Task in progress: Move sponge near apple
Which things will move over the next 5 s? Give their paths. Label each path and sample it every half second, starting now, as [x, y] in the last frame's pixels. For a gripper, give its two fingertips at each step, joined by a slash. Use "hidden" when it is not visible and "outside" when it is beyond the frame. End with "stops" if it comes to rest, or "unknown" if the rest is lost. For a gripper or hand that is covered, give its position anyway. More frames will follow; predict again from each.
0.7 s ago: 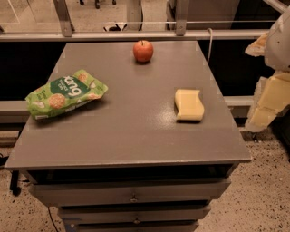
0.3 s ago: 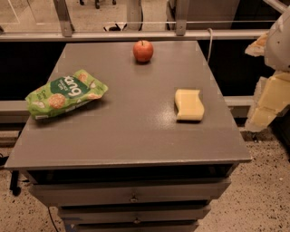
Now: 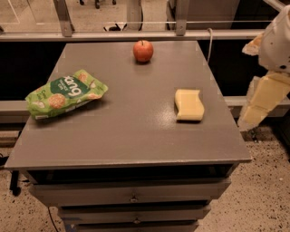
yellow sponge: [189, 105] [189, 105] [189, 105] [189, 105] [189, 105] [188, 106] [188, 106] [185, 95] [187, 80] [191, 68] [192, 63]
robot gripper: [242, 128]/[244, 50] [217, 118]/[232, 52] [198, 117]/[221, 62] [185, 122]/[212, 74] [178, 127]/[203, 84] [177, 124]/[199, 89] [176, 121]/[194, 94] [176, 106]/[190, 85] [181, 91]/[190, 70] [185, 78]/[192, 57] [187, 72]/[194, 53]

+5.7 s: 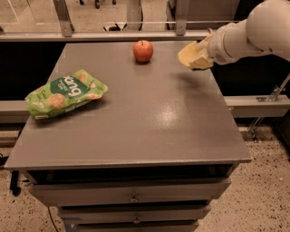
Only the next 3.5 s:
yellow sponge: [194, 56] [184, 52] [176, 51] [172, 52] [171, 52] stops
robot gripper: [190, 63]/[197, 47] [181, 58]/[187, 44] [173, 56]/[180, 43] [169, 56]/[175, 43] [168, 56]/[174, 44] [167, 56]/[174, 44] [165, 61]/[177, 41] [163, 68]/[183, 37]

